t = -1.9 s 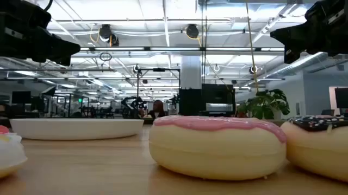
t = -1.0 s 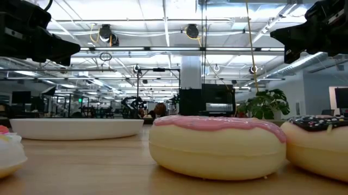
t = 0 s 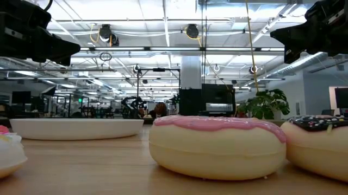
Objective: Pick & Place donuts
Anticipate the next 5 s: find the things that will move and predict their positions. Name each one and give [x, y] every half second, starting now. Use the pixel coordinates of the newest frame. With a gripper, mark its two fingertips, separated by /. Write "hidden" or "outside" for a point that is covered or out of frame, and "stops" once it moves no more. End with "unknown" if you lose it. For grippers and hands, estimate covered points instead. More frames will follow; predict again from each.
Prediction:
robot's left gripper: [80, 46]/[79, 46] [80, 46]/[79, 46] [80, 46]/[79, 46] [80, 46]/[79, 46] [80, 46]/[79, 46] [80, 46]/[79, 46] [80, 46]/[79, 46] [81, 36]/[80, 35] [84, 38]/[83, 37] [89, 43]/[88, 43] [88, 35]/[88, 35]
robot's right gripper: [268, 42]/[268, 42] [268, 42]/[268, 42] [268, 42]/[268, 42] [268, 42]/[268, 42] [268, 42]/[268, 42] [268, 42]/[268, 42] [268, 42]/[268, 42] [268, 42]/[268, 42] [268, 39]/[268, 39] [270, 26]/[270, 26] outside

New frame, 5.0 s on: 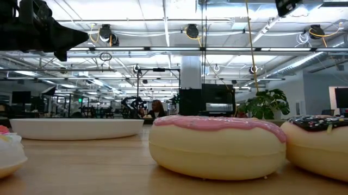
robot's left gripper: [88, 35]/[88, 35] [88, 33]/[87, 32] [87, 27]/[87, 26] [87, 26]/[87, 26] [87, 27]/[87, 26] stops

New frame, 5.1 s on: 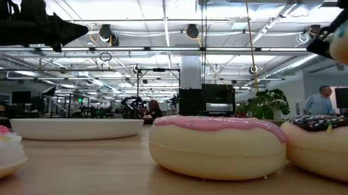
blue frosted donut: [347, 43] [332, 37] [272, 11] [257, 2] [238, 28] [216, 68] [225, 92] [224, 98] [230, 108] [236, 119] [239, 123]
robot's right gripper: outside [333, 52]/[331, 54] [240, 2]/[240, 4] [242, 4]/[242, 6] [225, 44]/[225, 45] [200, 76]/[200, 76] [213, 94]/[213, 94] [214, 108]/[214, 108] [223, 121]/[223, 121] [226, 126]/[226, 126] [217, 117]/[219, 119]

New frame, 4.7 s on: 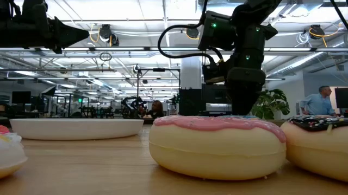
robot's left gripper: [89, 33]/[89, 33] [89, 33]/[89, 33] [89, 34]/[89, 34] [89, 34]/[89, 34] [89, 34]/[89, 34] [89, 36]/[89, 35] [89, 37]/[89, 36] [89, 37]/[89, 36] [88, 38]/[88, 38] [88, 40]/[89, 40] [90, 50]/[90, 49]
robot's right gripper: [226, 126]/[226, 126] [223, 117]/[224, 118] [225, 107]/[225, 111] [226, 63]/[227, 72] [243, 49]/[242, 50] [237, 23]/[237, 23] outside outside outside [290, 3]/[290, 3] [298, 4]/[298, 4]

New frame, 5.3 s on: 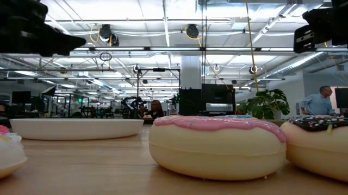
robot's left gripper: [86, 40]/[85, 40] [90, 45]/[89, 45] [90, 33]/[90, 32] [90, 29]/[89, 28] [90, 26]/[89, 26] stops
robot's right gripper: [302, 12]/[302, 12] [303, 11]/[303, 11] [302, 13]/[301, 13] outside outside outside outside outside/[254, 24] outside/[244, 5] [312, 64]/[267, 81] [320, 118]/[278, 121]

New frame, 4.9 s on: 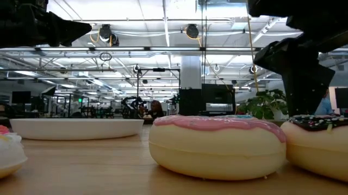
chocolate sprinkled donut: [335, 147] [336, 146] [336, 145] [344, 139] [304, 13] [281, 0] [274, 1] [268, 2] [269, 14] [281, 42] [285, 52]
robot's right gripper: [321, 115]/[279, 119] [314, 118]/[274, 122] [337, 157]/[292, 152] [337, 148]/[333, 148] [274, 24]/[273, 26] outside/[255, 1] [252, 11]/[251, 12] [249, 14]/[249, 15] [259, 25]/[259, 25] [267, 45]/[267, 46] [270, 51]/[270, 52]

